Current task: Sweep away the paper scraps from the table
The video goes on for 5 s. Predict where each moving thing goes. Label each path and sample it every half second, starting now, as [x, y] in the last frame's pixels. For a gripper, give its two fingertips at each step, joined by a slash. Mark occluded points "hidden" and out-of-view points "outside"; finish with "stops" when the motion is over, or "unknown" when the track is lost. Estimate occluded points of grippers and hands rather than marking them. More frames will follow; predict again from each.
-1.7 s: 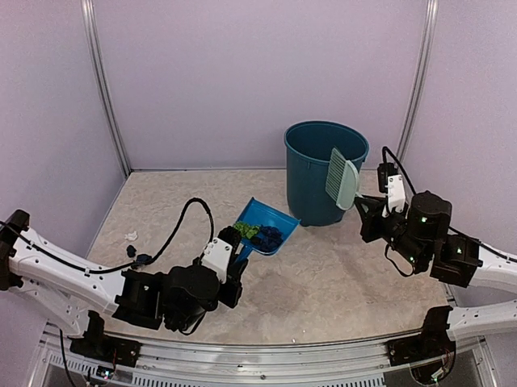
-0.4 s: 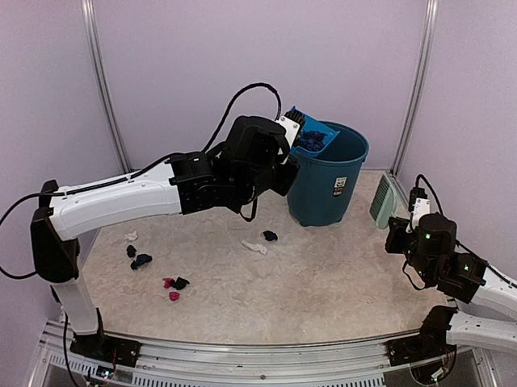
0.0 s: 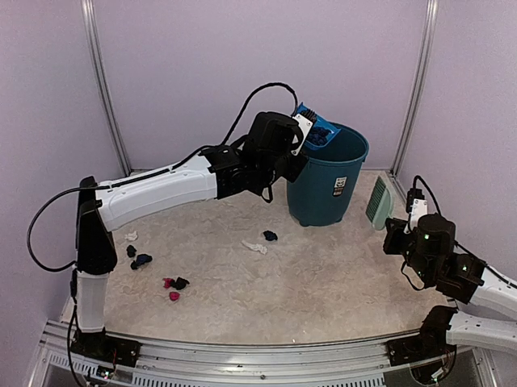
blue dustpan: [314, 129] [310, 125] [308, 121] [310, 117] [307, 92] [279, 75] [209, 114] [155, 169] [133, 202] [136, 226] [176, 245]
mint green hand brush: [381, 205] [378, 207] [375, 209] [374, 209] [376, 203] [361, 182] [307, 179] [256, 197] [278, 205] [314, 202] [338, 194]
robot's left gripper: [292, 148]/[297, 151] [292, 148]/[296, 152] [292, 140]/[294, 145] [293, 130]/[293, 135] [292, 110]/[293, 115] [252, 76]/[258, 81] [186, 147]/[193, 150] [136, 196]/[142, 196] [125, 227]/[130, 225] [129, 247]/[133, 244] [169, 268]/[173, 265]
robot's right gripper: [389, 220]/[390, 220] [385, 222]/[387, 222] [383, 223]/[385, 223] [384, 223]/[386, 223] [385, 221]/[387, 221] [381, 200]/[382, 200] [323, 194]/[324, 193] [267, 210]/[268, 209] [291, 221]/[292, 220] [331, 213]/[333, 212] [359, 208]/[361, 208]

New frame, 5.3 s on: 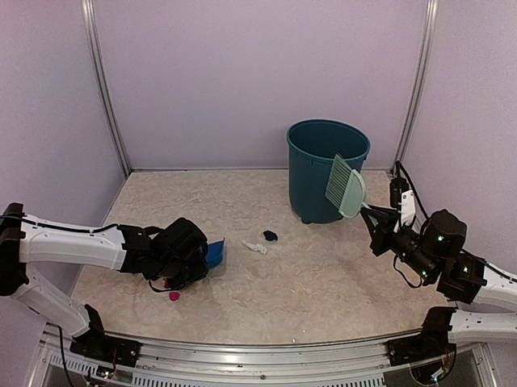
blue dustpan: [208, 254] [164, 232] [134, 256] [188, 253] [188, 220] [152, 193] [131, 190] [137, 194] [164, 206] [193, 226] [218, 262]
mint green hand brush: [348, 189] [336, 197] [337, 198] [340, 195] [313, 207] [244, 223] [204, 241] [223, 246] [258, 238] [259, 208] [261, 208]
crumpled white paper scrap: hidden [217, 262] [217, 262] [218, 261] [219, 262] [220, 262] [220, 262] hidden hidden [267, 263] [267, 263]
dark paper scrap: hidden hidden hidden [206, 263] [207, 262] [208, 261] hidden hidden hidden [260, 252] [260, 252]
tiny black paper scrap: hidden hidden hidden [202, 270] [202, 270] [202, 270] [205, 271] [232, 271] [262, 277] stops
large navy paper scrap: hidden [155, 272] [155, 272] [174, 278] [181, 281] [182, 281] [182, 281] [182, 281] [182, 281] [182, 281] hidden
black paper scrap: [180, 283] [180, 283] [180, 283] [190, 290] [194, 292] [194, 292] [194, 292] [194, 292] [194, 292] [194, 292] hidden
pink paper scrap: [168, 282] [168, 282] [168, 282] [175, 290] [177, 293] [177, 293] [177, 293] [177, 293] [177, 293] [177, 293] hidden
robot's left gripper: [200, 274]/[205, 271] [165, 252]/[170, 249] [130, 275]/[134, 271] [183, 278]/[187, 274] [194, 230]/[199, 227] [142, 214]/[147, 212] [124, 218]/[130, 215] [130, 221]/[136, 220] [156, 229]/[162, 229] [176, 247]/[182, 248] [198, 282]/[203, 284]
robot's right gripper: [363, 209]/[364, 209] [352, 216]/[354, 215] [352, 216]/[354, 216] [356, 214]/[358, 213] [341, 221]/[343, 220] [260, 234]/[261, 233] [203, 243]/[205, 242] [231, 250]/[233, 249] [267, 247]/[269, 246] [281, 214]/[282, 213] [280, 210]/[281, 209]

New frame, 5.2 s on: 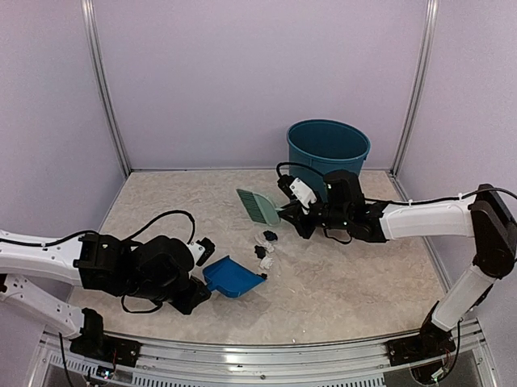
blue dustpan: [229, 278] [234, 291] [241, 294] [245, 289] [245, 283] [246, 279] [248, 275] [251, 271] [253, 267] [258, 260] [262, 245]
mint green hand brush: [263, 208] [266, 213] [268, 219] [271, 221] [274, 223] [265, 232] [263, 238] [266, 243] [271, 240] [274, 233] [280, 216]
crumpled white paper scrap: [267, 263] [267, 263] [267, 263] [266, 263] [266, 264] [266, 266] [266, 266] [267, 266] [269, 263] [272, 258] [277, 246]
long white paper scrap: [265, 244] [265, 244] [265, 244] [266, 245] [265, 247] [260, 255] [255, 260] [250, 262] [251, 259] [254, 254] [255, 243]
small navy paper scrap: [270, 235] [270, 235] [271, 238] [271, 239] [270, 241] [263, 248] [257, 253] [254, 257] [257, 255] [261, 250] [263, 237]
dark paper scrap: [260, 252] [260, 252] [260, 252] [260, 252] [259, 253] [254, 261] [249, 265] [246, 265] [248, 263] [250, 258] [250, 248]
tiny black paper scrap: [262, 277] [262, 277] [262, 277] [262, 276] [263, 273] [264, 273] [262, 273] [259, 273] [259, 270] [262, 265] [266, 254]
robot's left gripper: [204, 292]/[209, 295] [209, 303]/[214, 306] [215, 305]/[220, 308] [220, 299]/[225, 302] [222, 295]/[227, 298] [221, 290]/[226, 293] [225, 286]/[230, 288] [226, 284]/[231, 286] [231, 284]/[236, 287] [237, 276]/[242, 279] [239, 266]/[245, 269]
robot's right gripper: [280, 213]/[281, 212] [283, 215]/[284, 214] [285, 224]/[285, 223] [293, 214]/[294, 213] [288, 228]/[289, 226] [280, 236]/[281, 234] [280, 242]/[281, 241] [284, 246]/[285, 245] [284, 246]/[285, 245] [289, 238]/[290, 238] [295, 224]/[297, 223]

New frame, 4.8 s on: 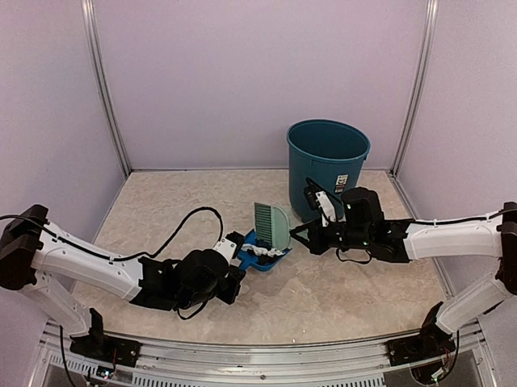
blue dustpan: [261, 252] [263, 232] [258, 224] [259, 190] [279, 144] [294, 116] [308, 128] [315, 119] [318, 116] [316, 109] [313, 96]
mint green hand brush: [275, 227] [288, 195] [312, 177] [321, 195] [326, 207] [330, 211] [327, 217] [329, 215] stops
crumpled white paper scrap: [275, 252] [279, 234] [276, 227] [280, 191] [300, 144] [310, 116] [320, 131] [330, 134] [338, 142] hidden hidden
long white paper scrap: [254, 249] [255, 231] [249, 224] [251, 190] [271, 145] [286, 115] [305, 127] [315, 126] [316, 127] [315, 126] hidden
small navy paper scrap: [263, 244] [263, 224] [257, 216] [257, 182] [277, 136] [290, 109] [305, 122] hidden hidden hidden hidden
dark paper scrap: [250, 252] [249, 239] [242, 231] [242, 198] [261, 160] hidden hidden hidden hidden hidden hidden
tiny black paper scrap: [265, 260] [268, 242] [262, 234] [265, 199] [286, 153] [299, 123] [311, 136] [317, 133] hidden hidden hidden
robot's left gripper: [238, 270]/[244, 273] [240, 258]/[245, 260] [237, 248]/[242, 250] [232, 220]/[238, 223] [257, 169]/[264, 171] [274, 131]/[280, 133] [286, 145]/[291, 148] [293, 135]/[297, 139] [297, 139]/[299, 144] [295, 117]/[296, 122] [292, 106]/[293, 111]
robot's right gripper: [292, 233]/[293, 233] [304, 206]/[305, 205] [326, 186]/[327, 185] [335, 207]/[337, 206] [342, 220]/[344, 220] [346, 224]/[347, 224] [343, 233]/[344, 232] [346, 232]/[347, 231] [348, 231]/[349, 230] stops

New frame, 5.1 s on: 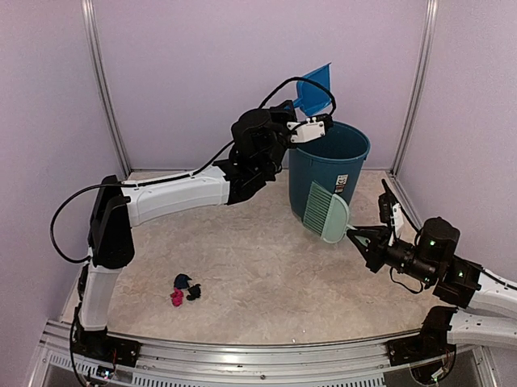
blue dustpan: [313, 93] [277, 82] [217, 167] [160, 178] [126, 184] [129, 185] [146, 188] [170, 204] [183, 218] [189, 241] [200, 267]
mint green hand brush: [330, 214] [319, 208] [287, 210] [221, 236] [180, 260] [182, 280] [223, 266] [236, 242] [229, 214] [229, 231] [238, 240]
large navy paper scrap: [182, 281] [182, 281] [182, 281] [182, 281] [182, 281] hidden hidden hidden [234, 248] [234, 248] [234, 254]
black paper scrap: [194, 292] [194, 292] [194, 292] [194, 292] [195, 291] [199, 290] [239, 273] [254, 266] stops
pink paper scrap: [177, 293] [177, 293] [177, 293] [177, 293] [177, 293] hidden hidden hidden [238, 265] stops
round pink paper scrap: [176, 302] [176, 302] [176, 302] [176, 302] [176, 302] hidden hidden hidden [246, 272] stops
robot's left gripper: [290, 104]/[291, 109] [252, 111]/[258, 116] [193, 194]/[200, 197] [135, 215]/[142, 216] [116, 212]/[122, 211] [118, 211]/[124, 211] [131, 213]/[137, 213] [162, 229]/[168, 230] [165, 241]/[170, 242] [164, 260]/[170, 262] [175, 282]/[180, 284]
robot's right gripper: [348, 232]/[350, 231] [339, 225]/[340, 224] [307, 223]/[308, 222] [225, 232]/[226, 231] [186, 268]/[187, 268] [194, 278]/[196, 277] [238, 266]/[239, 266] [252, 253]/[253, 253] [247, 219]/[249, 217] [244, 231]/[245, 229] [257, 244]/[257, 242]

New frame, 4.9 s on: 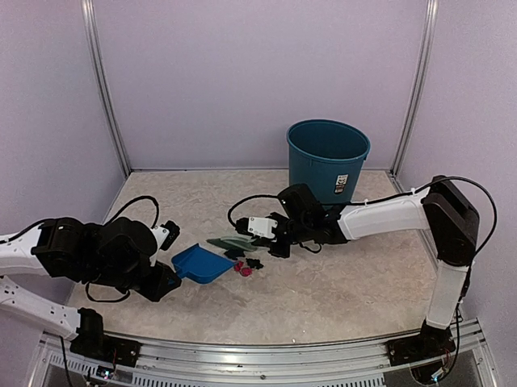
blue dustpan: [200, 265] [204, 276] [209, 288] [222, 290] [228, 286] [230, 284] [233, 279] [241, 275] [244, 257] [247, 245] [248, 243]
mint green hand brush: [237, 243] [247, 223] [262, 217] [260, 233] [248, 245] [243, 248] [242, 248] [246, 244] [252, 229] [267, 207] [278, 194]
large navy paper scrap: [234, 253] [235, 258] [235, 259] [235, 259] [233, 259] [228, 264] [228, 265] [234, 264] [234, 250] [236, 240] [238, 239]
black paper scrap: [254, 264] [254, 264] [254, 264] [254, 264] [252, 265] [248, 266] [246, 268] [249, 267] [255, 255] [257, 246] [258, 246]
pink paper scrap: [238, 265] [237, 268] [237, 268] [237, 268] [236, 269] [234, 273] [233, 275] [239, 273] [243, 260] [245, 251] [246, 251]
round pink paper scrap: [246, 272] [246, 272] [246, 272] [246, 272] [245, 272] [243, 272] [241, 276] [248, 275] [252, 263] [255, 255] [256, 255]
robot's left gripper: [174, 281]/[179, 283] [178, 289]/[182, 292] [184, 299]/[189, 302] [196, 303]/[201, 306] [202, 299]/[207, 302] [204, 296]/[209, 299] [208, 289]/[213, 292] [218, 287]/[223, 291] [221, 274]/[226, 277] [222, 266]/[227, 269] [222, 263]/[227, 266]
robot's right gripper: [254, 243]/[254, 241] [267, 233]/[267, 231] [280, 218]/[281, 217] [276, 239]/[277, 238] [266, 248]/[267, 247] [262, 251]/[262, 250] [260, 252]/[261, 251] [265, 248]/[266, 247] [272, 235]/[273, 235] [286, 217]/[287, 216] [312, 197]/[314, 197]

